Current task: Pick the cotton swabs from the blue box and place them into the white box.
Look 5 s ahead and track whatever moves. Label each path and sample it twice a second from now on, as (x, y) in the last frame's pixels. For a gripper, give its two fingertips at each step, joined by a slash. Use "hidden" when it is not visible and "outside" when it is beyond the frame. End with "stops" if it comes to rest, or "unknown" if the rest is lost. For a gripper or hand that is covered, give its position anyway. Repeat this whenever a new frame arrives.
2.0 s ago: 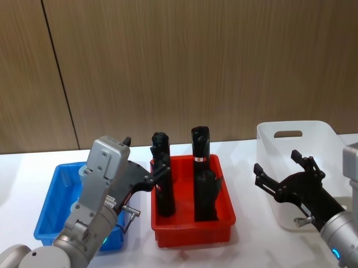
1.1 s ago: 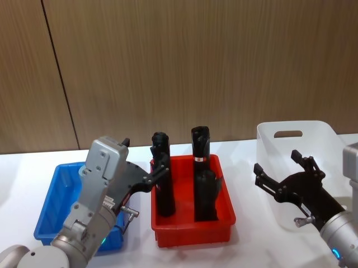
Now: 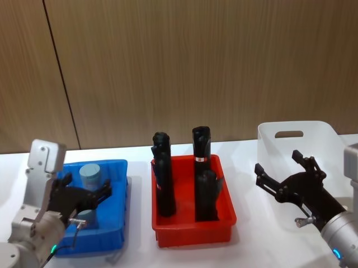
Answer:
cotton swab jar with blue lid: (86, 215) (86, 215) (86, 215) (86, 215) (86, 215) (88, 213) (86, 203) (85, 186) (93, 176) (111, 176) (133, 185)
robot's left gripper: (74, 175)/(109, 182) (61, 197)/(95, 199) (64, 207)/(97, 209) (69, 208)/(101, 211) (73, 206)/(103, 210) (81, 204)/(101, 207) (78, 194)/(99, 198) (76, 170)/(98, 177) (87, 158)/(107, 170) (105, 158)/(121, 174) (126, 166)/(138, 185)

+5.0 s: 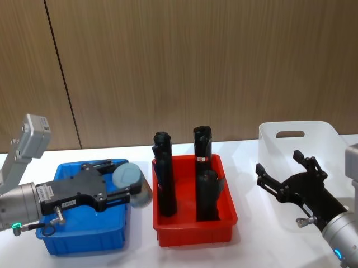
cotton swab jar with blue lid: (133, 185) (143, 193) stops
robot's left gripper: (126, 166)/(138, 185) (141, 172)/(149, 194) stops
robot's right gripper: (257, 167)/(293, 154) (257, 167)/(293, 154) (257, 167)/(292, 154) (245, 176)/(278, 159) (226, 193)/(255, 169) (198, 210)/(222, 180) (176, 214)/(198, 183) (161, 214)/(182, 183) (150, 217)/(170, 184) (139, 219)/(159, 185) (133, 216)/(152, 185)

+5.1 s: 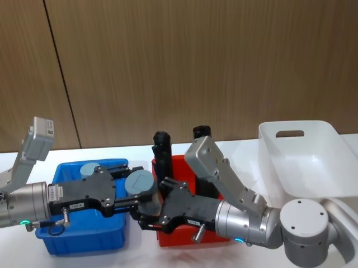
cotton swab jar with blue lid: (144, 193) (143, 192) (145, 189) (189, 159) (233, 130) (268, 114) (289, 118) (305, 127) (301, 155) (298, 183) (298, 183)
robot's right gripper: (133, 214)/(151, 185) (135, 207)/(148, 186) (138, 204)/(151, 183) (163, 185)/(178, 166) (214, 143)/(231, 128) (266, 115)/(285, 103) (292, 118)/(310, 107) (295, 132)/(313, 122) (294, 143)/(313, 132) (292, 146)/(319, 132) (293, 143)/(320, 129)

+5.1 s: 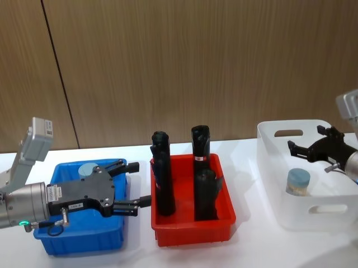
robot's left gripper: (140, 167)/(151, 200) (146, 164)/(162, 195) (149, 159)/(170, 187) (149, 154)/(174, 180) (146, 149)/(175, 172) (140, 144)/(173, 164) (132, 140)/(169, 157) stops
robot's right gripper: (293, 144)/(320, 129) (282, 149)/(311, 135) (270, 157)/(301, 142) (262, 163)/(295, 149) (257, 167)/(293, 153) (257, 167)/(293, 154) (258, 167)/(293, 153) (257, 167)/(293, 154) (256, 168)/(291, 154) (247, 176)/(279, 160) (236, 184)/(265, 166)

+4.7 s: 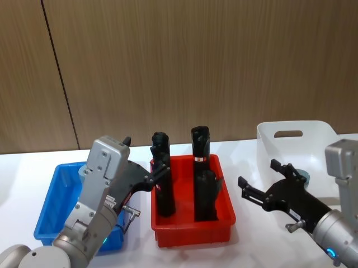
black roll of bags: (206, 199) (206, 199) (206, 199) (206, 199) (206, 199) (206, 199) (207, 197) (207, 188) (229, 153) (258, 121) (276, 117)
robot's right gripper: (242, 180)/(273, 163) (232, 188)/(260, 169) (220, 194)/(246, 175) (208, 199)/(232, 179) (197, 198)/(221, 178) (193, 193)/(215, 175) (195, 187)/(209, 176) (197, 177)/(210, 167) (214, 144)/(228, 136) (250, 103)/(266, 97) (281, 89)/(298, 84)

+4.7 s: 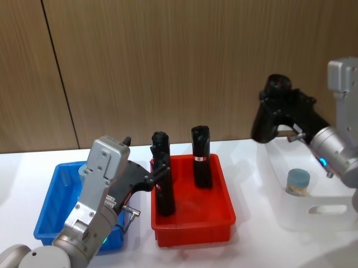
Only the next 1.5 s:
black roll of bags: (271, 109) (279, 123) (287, 137) (295, 151)
robot's right gripper: (263, 94)/(280, 88) (289, 91)/(306, 87) (298, 105)/(314, 101) (296, 112)/(324, 106)

